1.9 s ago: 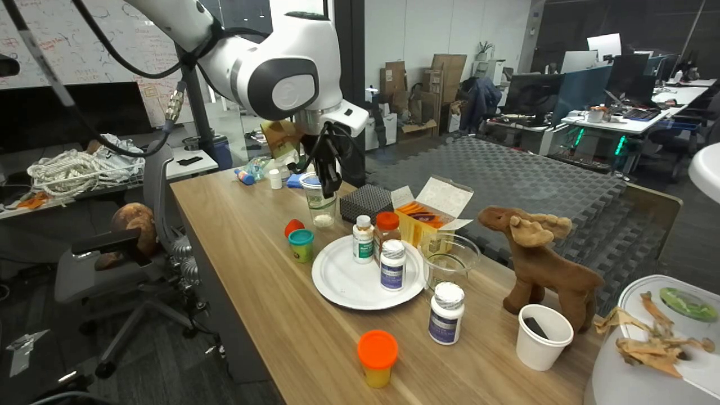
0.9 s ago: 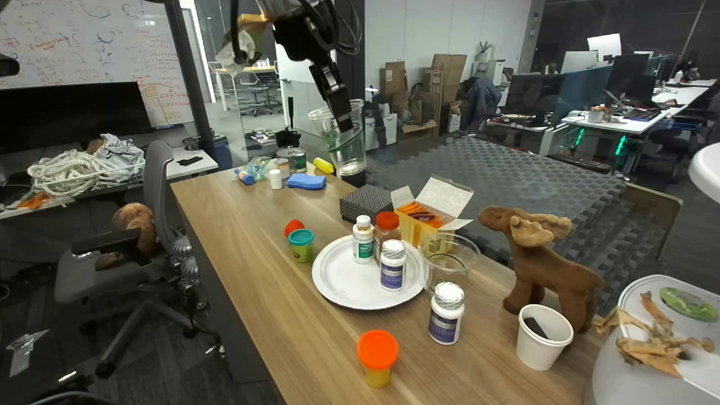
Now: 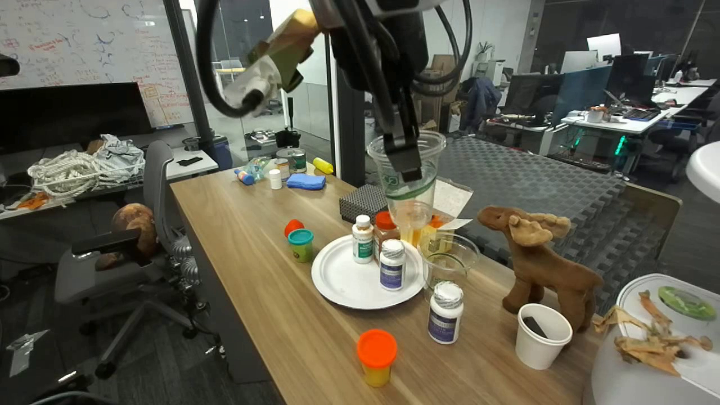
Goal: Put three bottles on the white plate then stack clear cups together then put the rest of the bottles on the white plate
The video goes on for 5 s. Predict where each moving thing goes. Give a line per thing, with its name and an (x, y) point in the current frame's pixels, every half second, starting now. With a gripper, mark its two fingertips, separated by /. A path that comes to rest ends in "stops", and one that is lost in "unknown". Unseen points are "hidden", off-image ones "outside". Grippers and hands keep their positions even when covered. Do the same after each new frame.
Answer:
clear plastic cup with green print: (408, 182) (428, 205) (447, 212) (457, 223) (453, 240) (450, 256) (448, 269) stops
gripper: (413, 179)/(413, 175) (433, 213)/(432, 209) (457, 215)/(456, 211) (467, 230)/(466, 226) (467, 240)/(463, 221) (474, 229)/(457, 186) (414, 232)/(384, 192) (378, 301)/(332, 259) (429, 315)/(364, 289) (464, 306)/(400, 280) (462, 303)/(402, 275)

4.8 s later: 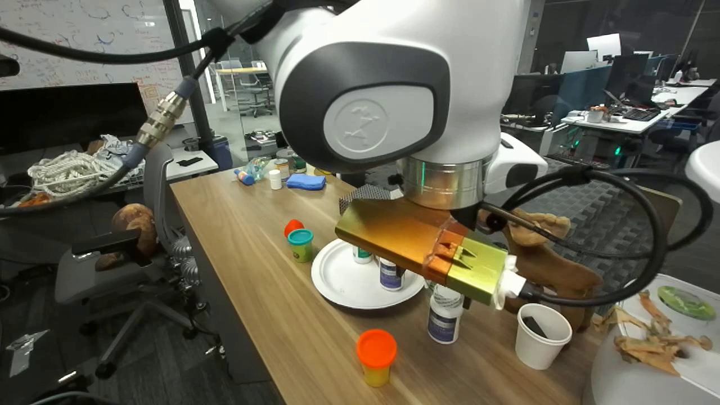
white bottle with purple label: (446, 313) (446, 313) (447, 312) (448, 312) (444, 315) (416, 302) (380, 275) (370, 265) (373, 269) stops
gripper: (465, 303)/(404, 276) (460, 312)/(401, 283) (472, 315)/(413, 286) (462, 313)/(432, 298) (472, 312)/(442, 301) (426, 299)/(399, 291) (385, 258)/(362, 254) (374, 257)/(352, 252) (373, 264)/(351, 257) (384, 266)/(363, 259) (383, 267)/(361, 258)

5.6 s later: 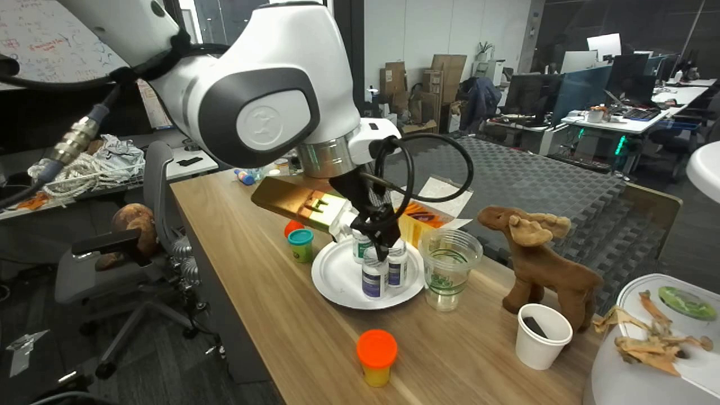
yellow tub with orange lid: (377, 358) (377, 358) (377, 358) (377, 358) (377, 358) (377, 358) (377, 359) (377, 356) (363, 318) (334, 264) (324, 247)
gripper: (383, 256)/(341, 241) (328, 279)/(289, 251) (329, 317)/(295, 271) (341, 372)/(309, 311) (358, 378)/(330, 316) (384, 375)/(355, 313) (393, 382)/(367, 324) (389, 372)/(373, 338) (383, 329)/(367, 301) (339, 261)/(325, 243) (335, 245)/(318, 233)

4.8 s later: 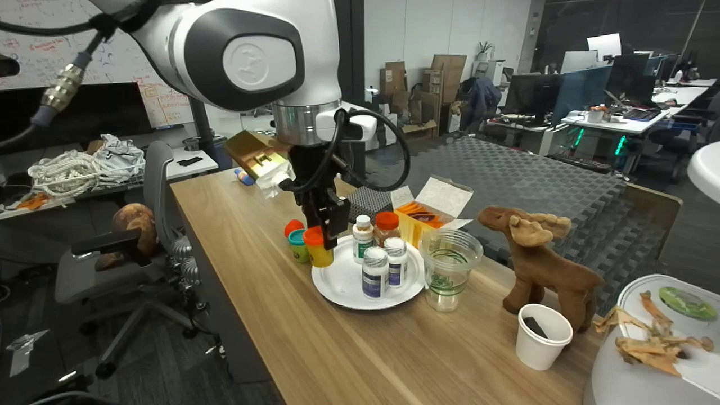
yellow tub with orange lid: (319, 246) (331, 248) (342, 249) (352, 252) (354, 262) stops
gripper: (331, 247)/(316, 233) (342, 243)/(323, 232) (357, 239)/(337, 229) (364, 251)/(343, 241) (374, 248)/(339, 233) (374, 238)/(336, 223) (333, 220)/(300, 205) (283, 218)/(267, 197) (290, 243)/(283, 218) (291, 251)/(287, 223) (300, 250)/(296, 222)

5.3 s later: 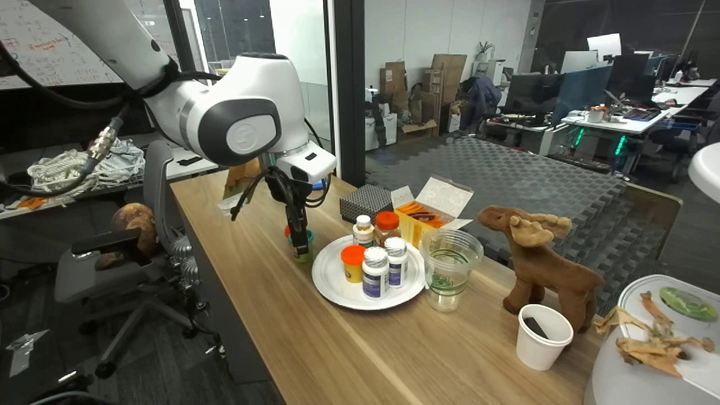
green tub with teal lid: (302, 245) (301, 238) (301, 227) (306, 222) (327, 245) (337, 268) (347, 277) stops
gripper: (304, 252)/(300, 225) (304, 247)/(301, 232) (298, 223)/(294, 209) (311, 226)/(305, 210) (338, 249)/(328, 229) (343, 279)/(331, 257) (356, 284)/(344, 264) (360, 279)/(346, 258) (361, 280)/(338, 245) (322, 232)/(297, 207) (271, 241)/(248, 220)

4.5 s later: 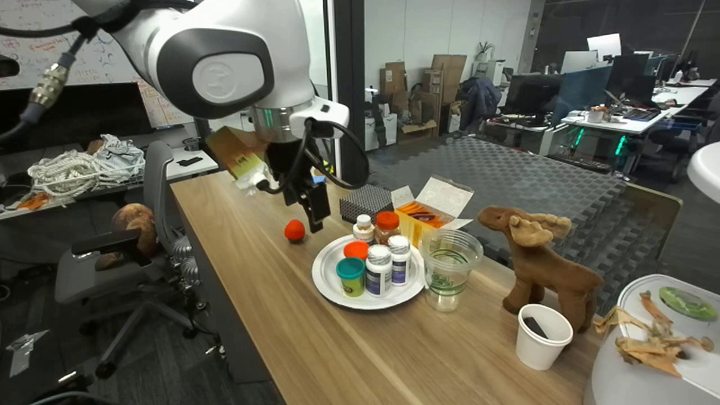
small red toy fruit: (295, 231) (295, 231) (295, 231) (295, 231) (293, 229) (296, 225) (304, 217) (311, 221) (313, 243) (320, 249) (328, 256)
gripper: (317, 229)/(292, 205) (271, 242)/(248, 222) (288, 248)/(263, 232) (300, 241)/(273, 229) (297, 239)/(283, 233) (300, 235)/(286, 231) (314, 219)/(301, 216) (312, 231)/(298, 227) (320, 254)/(306, 249) (325, 263)/(310, 256) (330, 261)/(306, 250)

